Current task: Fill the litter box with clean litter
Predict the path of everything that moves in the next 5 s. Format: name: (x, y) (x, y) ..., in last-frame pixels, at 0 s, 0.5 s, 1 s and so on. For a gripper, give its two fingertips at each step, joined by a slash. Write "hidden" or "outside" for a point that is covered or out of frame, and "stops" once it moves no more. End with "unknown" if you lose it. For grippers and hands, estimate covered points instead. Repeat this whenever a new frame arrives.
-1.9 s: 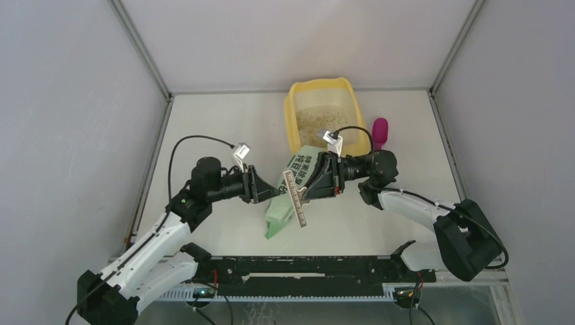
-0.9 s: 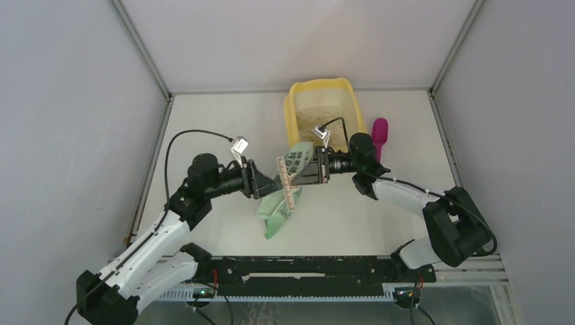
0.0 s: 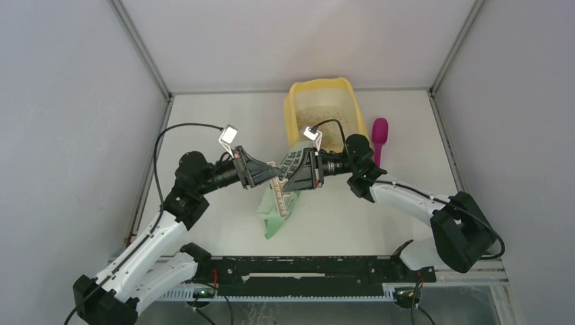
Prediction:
green litter bag: (285, 188) (285, 188) (285, 188) (285, 188) (285, 188) (285, 188) (286, 188) (284, 190) (281, 203) (279, 224) (280, 233)
long beige bag clip: (279, 190) (279, 190) (279, 191) (290, 172) (304, 147) (310, 145) (311, 149) (311, 147) (316, 155) (323, 169) (307, 183)
robot's left gripper: (281, 171)/(281, 171) (283, 171)/(283, 171) (283, 172)/(284, 173) (278, 163)/(282, 166) (257, 165)/(266, 165) (254, 188)/(273, 191) (258, 194)/(281, 200) (264, 200)/(277, 203) (269, 209)/(269, 209) (258, 225)/(258, 225) (256, 232)/(256, 232)
robot's right gripper: (282, 188)/(282, 187) (282, 188)/(281, 186) (283, 188)/(283, 186) (287, 182)/(287, 182) (309, 146)/(309, 146) (316, 142)/(316, 142) (316, 147)/(316, 147) (316, 145)/(316, 145) (323, 142)/(323, 142) (331, 166)/(331, 166) (304, 182)/(304, 182)

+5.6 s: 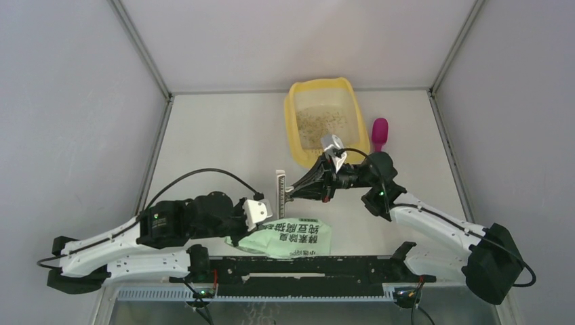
green litter bag: (283, 238) (281, 238) (280, 237) (277, 239) (272, 246) (269, 252) (270, 253) (271, 254) (273, 254) (272, 249) (269, 246)
long beige bag clip: (282, 194) (276, 201) (272, 208) (274, 212) (279, 223) (282, 232) stops
robot's left gripper: (264, 226)/(264, 226) (266, 225)/(266, 225) (266, 224)/(266, 224) (263, 222)/(263, 222) (263, 218)/(263, 218) (263, 210)/(263, 210) (252, 207)/(255, 211) (239, 221)/(249, 238) (234, 241)/(249, 260) (238, 246)/(238, 246) (239, 235)/(239, 235)
robot's right gripper: (287, 191)/(287, 191) (279, 199)/(279, 199) (276, 206)/(276, 206) (279, 205)/(279, 205) (279, 223)/(279, 223) (286, 228)/(286, 228) (285, 230)/(285, 230) stops

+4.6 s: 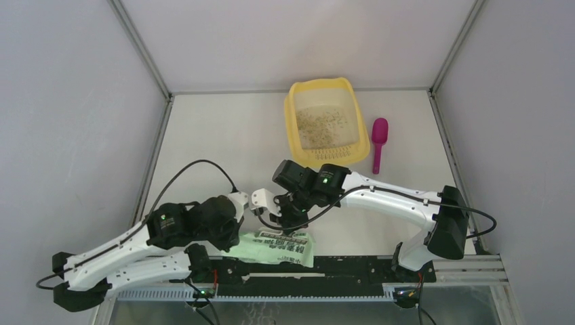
green litter bag: (271, 248) (269, 245) (267, 242) (266, 241) (265, 239) (262, 236) (259, 236) (255, 238) (249, 241) stops
long beige bag clip: (283, 233) (280, 236) (277, 233) (276, 232) (275, 230) (273, 226) (270, 227) (265, 229) (260, 234) (256, 239) (255, 235)
robot's left gripper: (237, 241)/(237, 241) (239, 235)/(239, 235) (235, 234)/(235, 234) (234, 232)/(234, 232) (233, 230)/(233, 230) (230, 227)/(230, 227) (227, 228)/(227, 228) (220, 232)/(220, 232) (216, 233)/(216, 233) (214, 232)/(214, 232) (215, 227)/(215, 227)
robot's right gripper: (285, 231)/(285, 231) (281, 233)/(281, 233) (280, 228)/(280, 228) (280, 225)/(280, 225) (280, 222)/(280, 222) (278, 217)/(278, 217) (277, 219)/(277, 219) (272, 223)/(272, 223) (267, 229)/(267, 229) (259, 236)/(259, 236) (254, 232)/(254, 232)

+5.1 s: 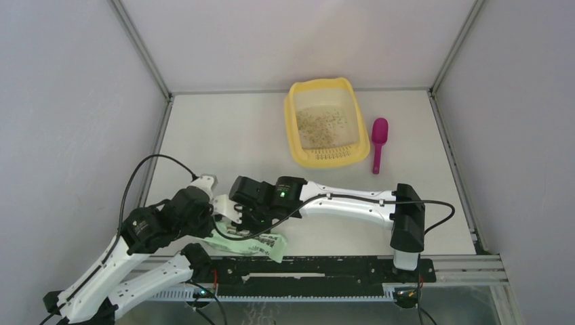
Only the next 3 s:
green litter bag: (246, 241) (244, 236) (246, 229) (261, 218) (277, 209) (289, 204) (296, 201)
long beige bag clip: (254, 233) (254, 227) (259, 214) (277, 195) (295, 189) (304, 188) (311, 188)
robot's left gripper: (216, 224)/(216, 224) (216, 221)/(216, 221) (220, 220)/(220, 220) (247, 208)/(247, 208) (275, 189)/(275, 189) (283, 179)/(283, 179) (253, 162)/(276, 165)
robot's right gripper: (255, 227)/(255, 227) (256, 216)/(256, 216) (251, 229)/(253, 210) (278, 192)/(292, 174) (314, 147)/(336, 139) (327, 141)/(350, 139) (331, 150)/(353, 148)

